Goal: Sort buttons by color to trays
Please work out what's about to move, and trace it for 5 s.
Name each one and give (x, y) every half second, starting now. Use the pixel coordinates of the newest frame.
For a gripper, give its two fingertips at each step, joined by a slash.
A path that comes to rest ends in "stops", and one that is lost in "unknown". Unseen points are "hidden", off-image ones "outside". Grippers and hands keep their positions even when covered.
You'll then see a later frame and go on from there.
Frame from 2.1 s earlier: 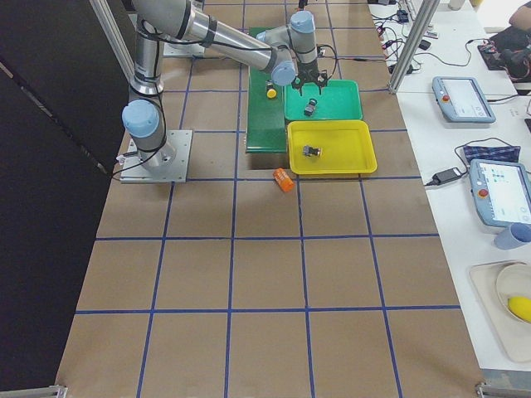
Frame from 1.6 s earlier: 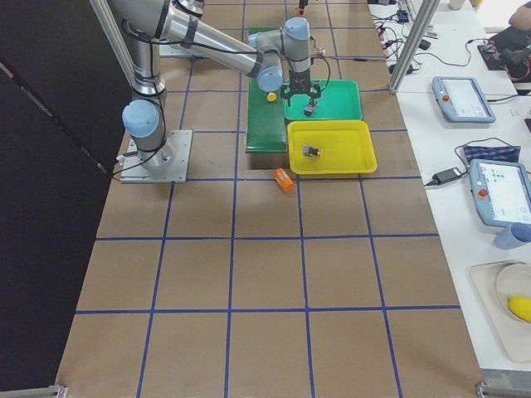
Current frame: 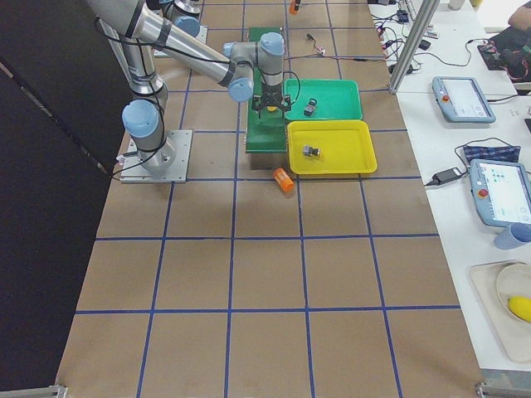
yellow-capped button: (271, 104) (271, 107) (271, 110) (275, 110) (287, 114) (308, 130) (315, 141) stops
orange cylinder: (294, 7) hidden hidden hidden hidden (267, 43) (262, 46) hidden hidden hidden hidden
robot's left gripper: (295, 7)/(294, 13) (289, 15)/(289, 22) (273, 27)/(273, 35) (267, 37)/(267, 46) (271, 35)/(272, 45) (277, 13)/(278, 23) outside outside stops
robot's right gripper: (261, 117)/(282, 118) (259, 112)/(280, 111) (259, 110)/(278, 109) (265, 112)/(274, 111) (283, 111)/(291, 111) (308, 133)/(316, 133) (301, 130)/(320, 132) (274, 117)/(296, 120) (258, 114)/(279, 113) (259, 114)/(280, 113) (259, 108)/(279, 108)

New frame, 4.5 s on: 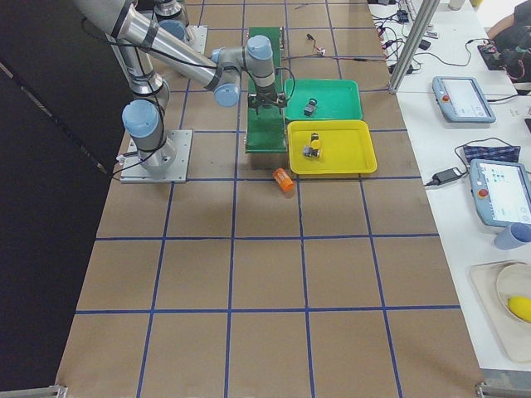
dark button with green cap: hidden hidden hidden (268, 105) (283, 105) (301, 104) (307, 105) (305, 106) stops
orange cylinder: hidden hidden hidden hidden hidden (265, 68) (265, 69) (265, 72) (265, 74) (265, 77) (265, 80)
robot's right gripper: (259, 113)/(280, 113) (259, 108)/(279, 108) (257, 108)/(277, 108) (262, 109)/(273, 109) (281, 101)/(290, 101) (303, 95)/(313, 95) (298, 91)/(318, 91) (284, 64)/(307, 65) (265, 46)/(290, 47) (263, 43)/(288, 43) (265, 37)/(288, 42)

